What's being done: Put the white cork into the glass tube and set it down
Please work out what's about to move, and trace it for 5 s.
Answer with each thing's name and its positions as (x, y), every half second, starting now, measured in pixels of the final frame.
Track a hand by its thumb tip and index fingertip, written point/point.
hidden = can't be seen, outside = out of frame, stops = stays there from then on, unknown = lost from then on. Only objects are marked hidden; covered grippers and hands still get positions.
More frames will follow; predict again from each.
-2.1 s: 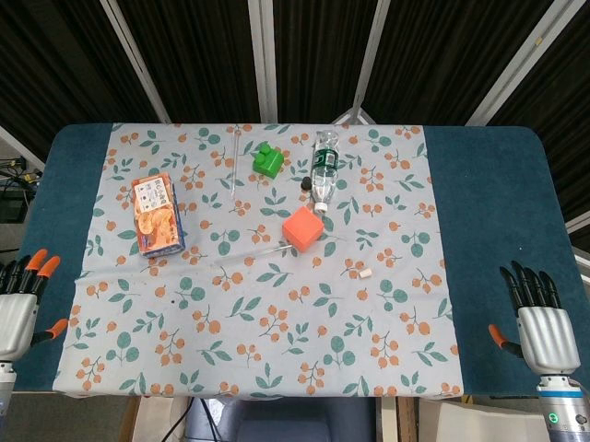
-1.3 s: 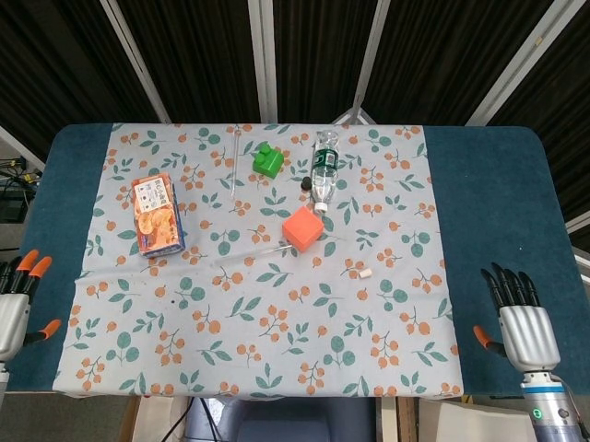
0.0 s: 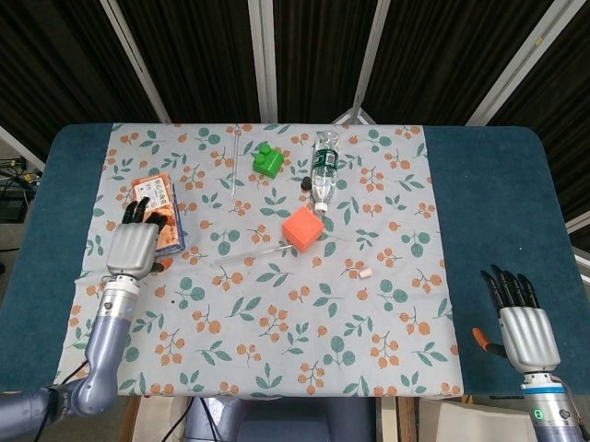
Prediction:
clear glass tube: (253, 255) (253, 255) (253, 255) (253, 255) (253, 255) (253, 254) (254, 253) (247, 252) (242, 250) (230, 244) (222, 237)
left robot hand: (171, 261)/(167, 219) (211, 262)/(214, 227) (230, 264)/(232, 233) (242, 264)/(244, 237) (246, 264)/(248, 242) (247, 263)/(248, 244) (247, 261)/(248, 244) (237, 259)/(240, 244) (228, 257)/(232, 242) (218, 250)/(221, 236) (211, 243)/(215, 230)
right robot hand: (474, 329)/(482, 272) (473, 329)/(480, 272) (470, 330)/(478, 272) (469, 330)/(478, 272) (469, 330)/(478, 272) (468, 329)/(478, 272) (468, 329)/(478, 272) (466, 331)/(475, 273) (465, 330)/(474, 272) (447, 322)/(451, 267) (404, 302)/(400, 265)

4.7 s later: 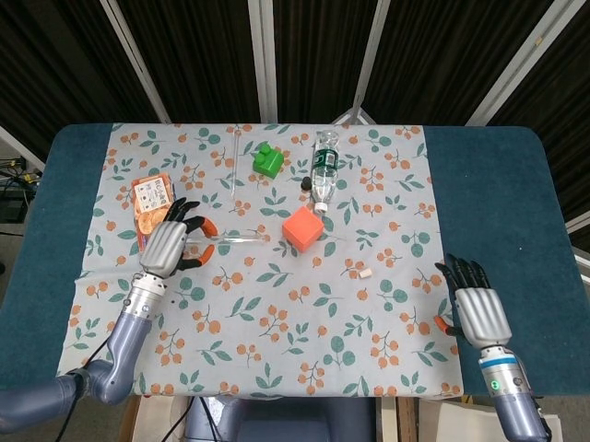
clear glass tube: (224, 240) (221, 235) (220, 232) (220, 230) (220, 229) (216, 227) (219, 228) (232, 234) (256, 231) (260, 227) (261, 221)
white cork: (365, 274) (365, 274) (365, 274) (365, 274) (365, 274) (364, 272) (366, 268) (373, 251) (363, 223) (354, 214) (331, 209)
left robot hand: (212, 247)/(216, 233) (211, 240)/(214, 227) (209, 237)/(212, 224) (208, 236)/(212, 223) (208, 234)/(211, 222) (205, 233)/(208, 221) (208, 234)/(211, 221) (221, 240)/(224, 227) (246, 238)/(248, 225) (255, 235)/(255, 222) (255, 230)/(255, 218)
right robot hand: (436, 317)/(436, 264) (383, 293)/(375, 265) (373, 284)/(365, 261) (372, 283)/(366, 263) (370, 280)/(365, 262) (366, 278)/(363, 263) (367, 273)/(365, 261) (375, 256)/(374, 244) (365, 229)/(364, 216) (357, 220)/(352, 206) (335, 215)/(330, 199)

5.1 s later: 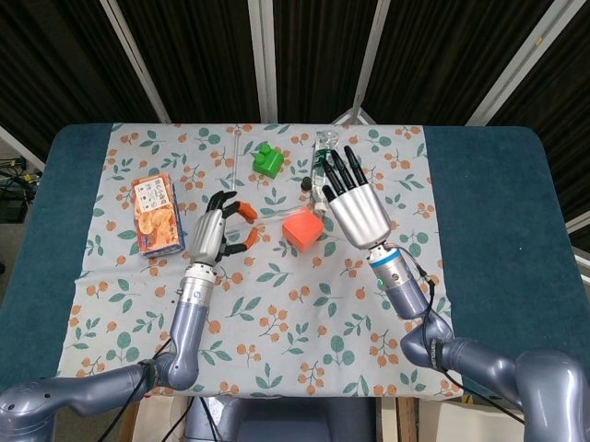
clear glass tube: (261, 220) (258, 219) (260, 224) (263, 226) (267, 227) (270, 228) (274, 229) (276, 229) (278, 230) (280, 231) (284, 232)
left robot hand: (255, 229)/(255, 217) (251, 230)/(250, 218) (250, 235)/(249, 224) (254, 236)/(253, 225) (258, 237)/(257, 226) (262, 237)/(261, 226) (267, 239)/(266, 227) (269, 239)/(269, 227) (271, 239)/(271, 227) (274, 239)/(274, 227) (278, 239)/(278, 227)
right robot hand: (332, 215)/(326, 198) (326, 214)/(322, 199) (325, 215)/(320, 198) (324, 216)/(318, 200) (322, 218)/(315, 201) (321, 220)/(315, 204) (321, 221)/(313, 205) (322, 222)/(314, 206) (323, 224)/(316, 208) stops

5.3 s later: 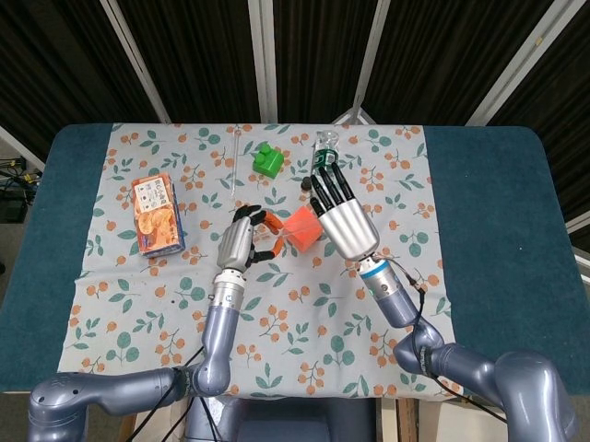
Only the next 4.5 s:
clear glass tube: (287, 232) (287, 233) (287, 245) (280, 262) (272, 276) (262, 278) (256, 280) stops
white cork: hidden (328, 221) (328, 239) (321, 259) (315, 276) (304, 278) (298, 280) stops
left robot hand: (281, 239)/(281, 227) (281, 239)/(281, 227) (276, 252)/(276, 239) (269, 269)/(270, 256) (264, 280)/(267, 268) (255, 284)/(257, 270) (249, 288)/(249, 261) (234, 276)/(230, 219) (170, 283)/(166, 222) (103, 318)/(95, 255)
right robot hand: (325, 226)/(316, 208) (332, 226)/(314, 187) (349, 224)/(329, 181) (357, 223)/(337, 178) (360, 222)/(341, 177) (360, 225)/(339, 180) (361, 224)/(343, 179) (377, 234)/(370, 186) (420, 291)/(429, 229) (454, 332)/(461, 271)

